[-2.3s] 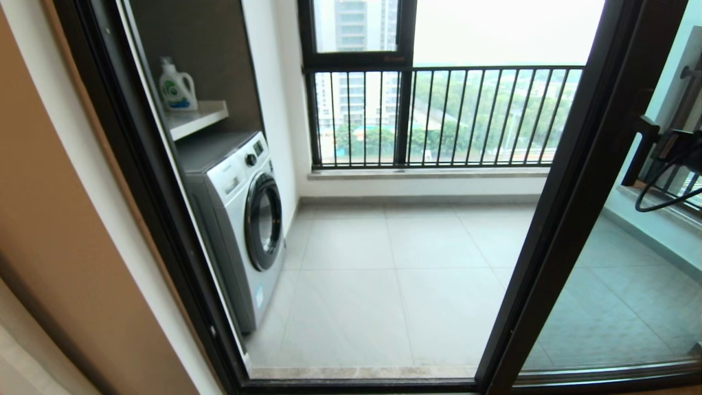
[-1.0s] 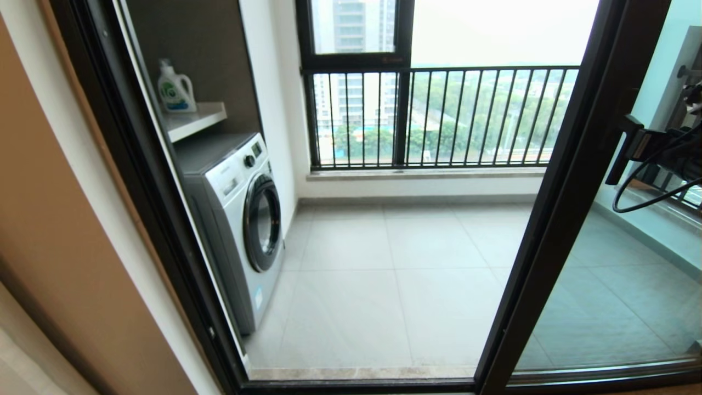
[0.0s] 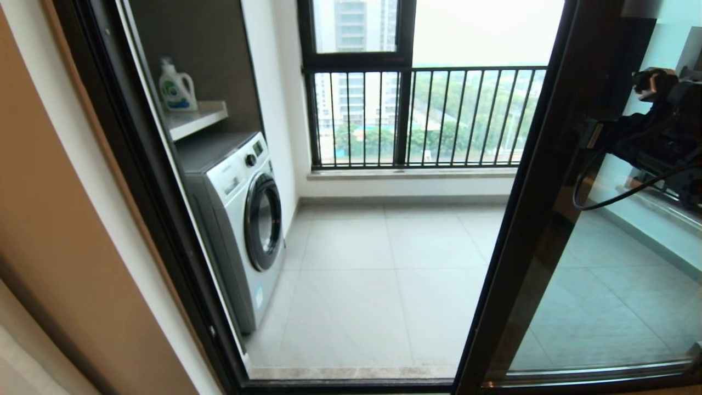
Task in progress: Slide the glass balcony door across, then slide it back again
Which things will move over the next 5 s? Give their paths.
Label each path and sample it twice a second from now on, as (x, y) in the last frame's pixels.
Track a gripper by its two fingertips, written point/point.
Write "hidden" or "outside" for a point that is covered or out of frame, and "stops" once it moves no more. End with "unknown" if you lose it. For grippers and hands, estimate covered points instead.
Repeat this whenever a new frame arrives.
black-framed sliding glass door: (610, 211) (602, 208) (595, 205) (587, 202) (575, 199) (562, 195) (549, 193) (535, 191) (523, 189) (517, 188) (514, 188)
right gripper: (587, 120)/(585, 126) (569, 122)/(567, 128) (552, 124)/(550, 131) (533, 126)/(532, 133) (502, 128)/(501, 135) (470, 130)/(469, 137) (436, 138)/(436, 145) (402, 147)/(402, 153) (389, 149)/(388, 155) (452, 150)/(451, 156) outside

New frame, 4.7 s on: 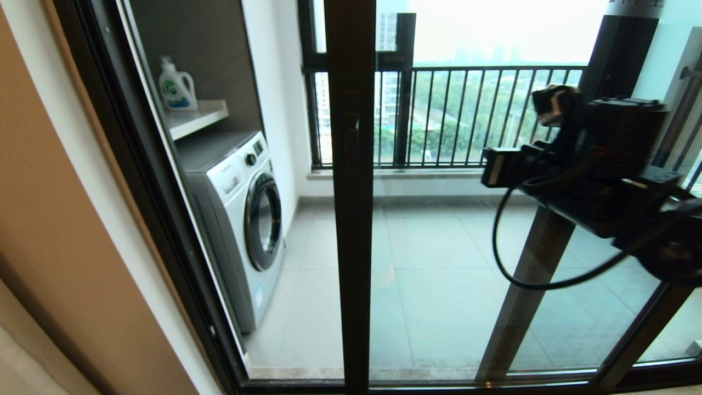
left gripper: outside outside outside outside outside outside outside outside (54, 182)/(56, 190) (199, 128)/(201, 137) (323, 119)/(324, 127)

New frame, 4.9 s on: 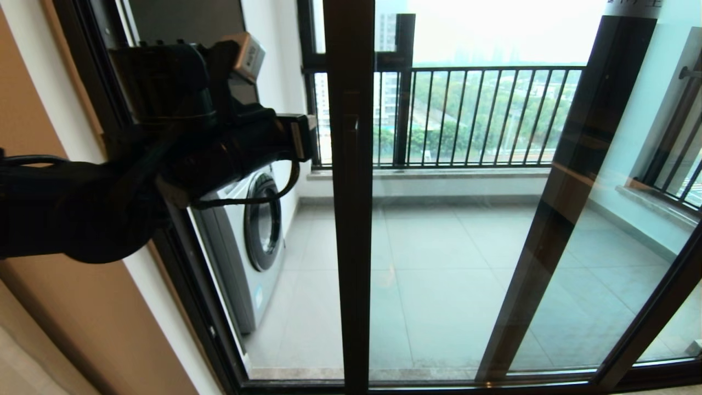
black-framed sliding glass door: (514, 188) (514, 188) (514, 188) (512, 188) (508, 187) (496, 186) (479, 184) (462, 182) (451, 180) (446, 180) (443, 180)
left gripper: (315, 117)/(316, 125) (370, 134)/(371, 140) (388, 142)/(388, 148) (375, 140)/(375, 147) (357, 138)/(357, 145) (339, 135)/(339, 141) (306, 131)/(307, 138) (283, 133)/(285, 140) (266, 141)/(267, 147) (235, 143)/(236, 148) (225, 139)/(226, 145)

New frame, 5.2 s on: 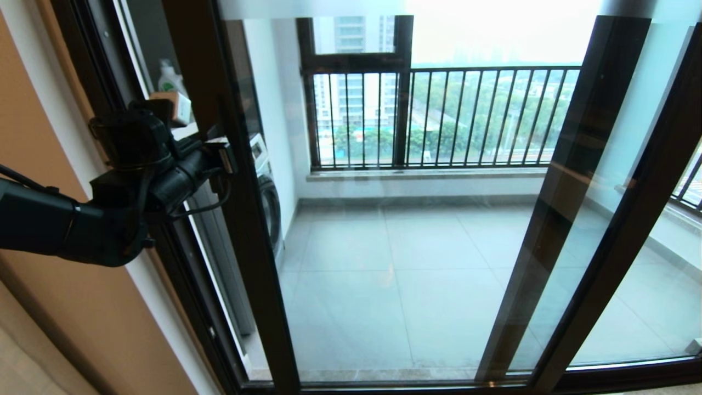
black-framed sliding glass door: (441, 180) (422, 179) (403, 178) (385, 178) stops
left gripper: (224, 137)/(225, 144) (199, 138)/(201, 144) (175, 138)/(177, 144) (151, 138)/(154, 144) (146, 145)/(148, 150) (142, 144)/(144, 149) (140, 145)/(142, 150) (149, 139)/(151, 145) (138, 149)/(140, 155) (121, 165)/(123, 171) (119, 172)/(122, 178)

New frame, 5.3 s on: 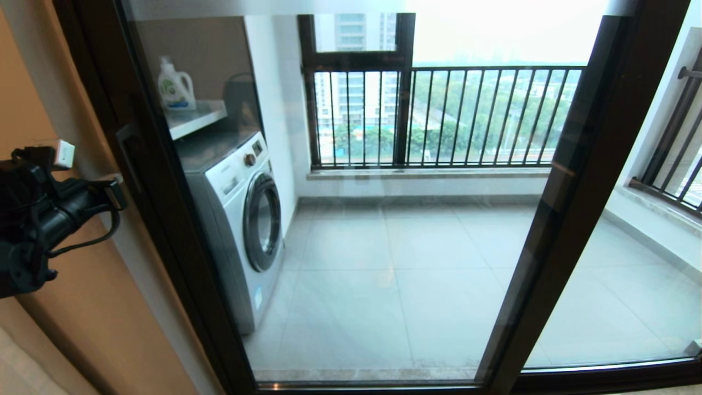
left gripper: (118, 176)/(121, 181) (133, 174)/(136, 180) (151, 162)/(155, 168) (162, 148)/(164, 153) (161, 161)/(163, 167) (121, 228)/(124, 236) (34, 320)/(37, 328) outside outside outside outside

